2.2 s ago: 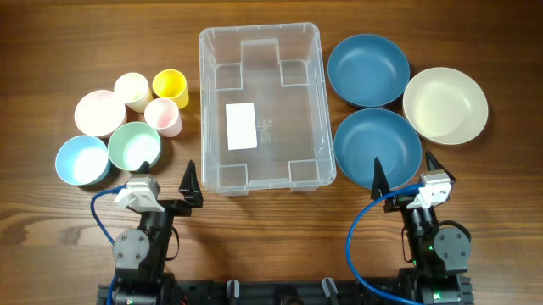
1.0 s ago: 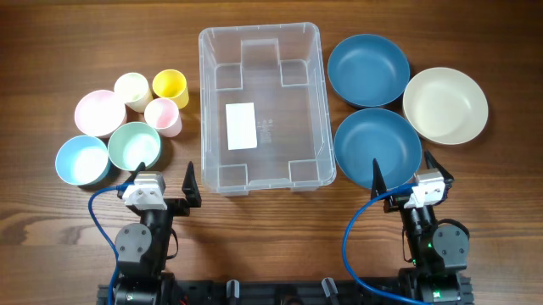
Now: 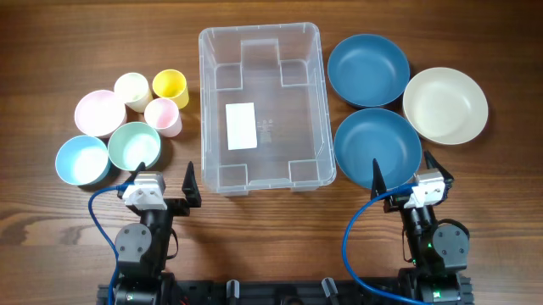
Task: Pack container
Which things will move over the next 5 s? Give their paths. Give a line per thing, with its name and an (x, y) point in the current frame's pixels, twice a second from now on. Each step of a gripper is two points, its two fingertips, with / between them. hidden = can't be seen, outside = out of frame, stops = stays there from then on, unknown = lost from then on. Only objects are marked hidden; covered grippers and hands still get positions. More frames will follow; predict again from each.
robot's right gripper: (377, 160)/(424, 152) (377, 160)/(424, 152) (377, 160)/(424, 152) (377, 160)/(424, 152) (377, 160)/(424, 152) (379, 155)/(430, 144) (388, 135)/(439, 127) (400, 109)/(447, 108) (399, 136)/(441, 147) (392, 139)/(430, 150) (391, 145)/(424, 155)

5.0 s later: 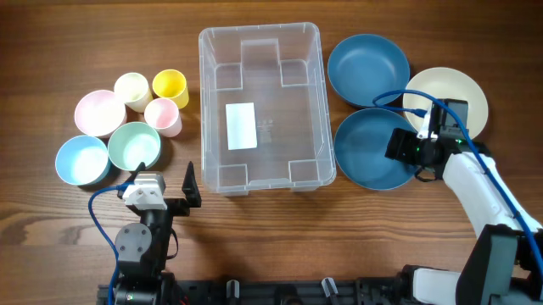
dark blue plate: (378, 148) (377, 148) (376, 148) (380, 143) (380, 123) (356, 87) (298, 60) (264, 69) (252, 81) (256, 89) (257, 95)
robot's right gripper: (391, 145)/(424, 155) (397, 156)/(415, 162) (407, 160)/(411, 162) (414, 161)/(415, 161) (445, 138)/(446, 138) (442, 96)/(442, 96) (338, 40)/(339, 40) (285, 50)/(285, 50) (290, 66)/(290, 65) (287, 68)/(294, 65) (324, 32)/(344, 29)

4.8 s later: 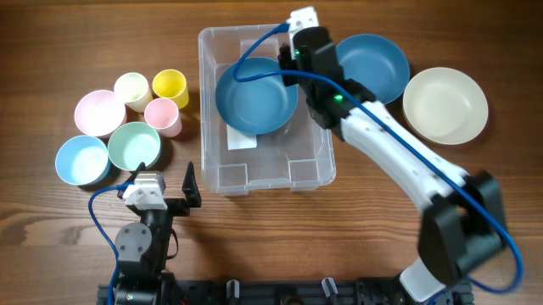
cream plate: (445, 106) (445, 106) (445, 106) (445, 106) (445, 106) (445, 106) (447, 98) (430, 52) (268, 49) (262, 78) (258, 96)
robot's right gripper: (287, 43)/(303, 38) (454, 38)/(476, 46) (516, 86)/outside (476, 110)/(497, 127) (469, 121)/(483, 133) (473, 130)/(474, 130) (488, 123)/(489, 123) (469, 58)/(470, 58) (318, 39)/(318, 39) (293, 64)/(293, 64) (287, 57)/(309, 52)

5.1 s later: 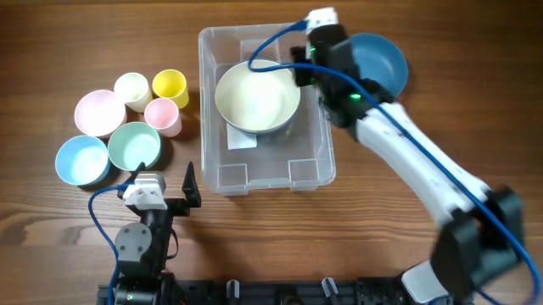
dark blue plate: (367, 69) (367, 69) (367, 69) (364, 75) (388, 57) (367, 53) (303, 69) (253, 85) (258, 94) stops
robot's right gripper: (300, 45)/(323, 41) (407, 39)/(433, 46) (396, 83)/(416, 92) (395, 90)/(396, 90) (420, 83)/(420, 83) (415, 29)/(416, 29) (308, 58)/(308, 58) (279, 65)/(304, 59) (322, 50)/(352, 48) (424, 62)/(471, 77) (425, 62)/(472, 77)

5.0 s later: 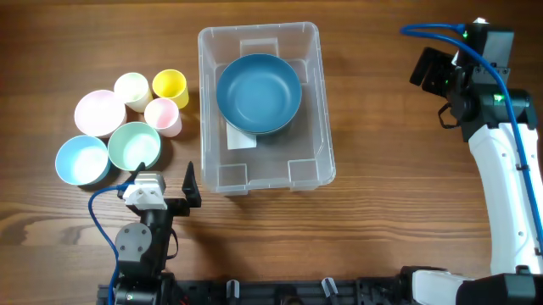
small light blue bowl: (82, 160) (82, 160) (82, 160) (82, 160) (82, 160) (82, 160) (82, 160) (82, 160) (82, 160) (81, 162) (62, 152)
robot's left gripper: (143, 164)/(188, 163) (146, 157)/(192, 160) (107, 142)/(158, 132) (106, 144)/(154, 128) (53, 207)/(71, 159) (50, 213)/(52, 174) (61, 204)/(64, 170) (66, 202)/(69, 172) (67, 197)/(70, 174) (67, 186)/(68, 182) (53, 176)/(53, 176)

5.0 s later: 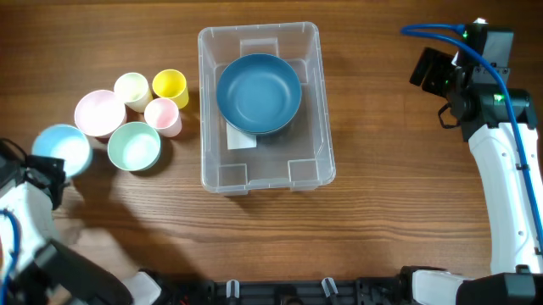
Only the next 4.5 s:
small light blue bowl: (62, 152) (102, 94) (273, 126) (292, 147) (288, 144) (292, 143) (293, 146) (292, 153) stops
robot's left gripper: (53, 176)/(53, 176) (91, 113)/(91, 113) (244, 121)/(244, 121) (265, 139)/(265, 139) (263, 138)/(263, 138) (266, 136)/(266, 136) (268, 140)/(268, 140) (264, 140)/(277, 142) (176, 106)/(194, 100) (74, 154)/(87, 133)

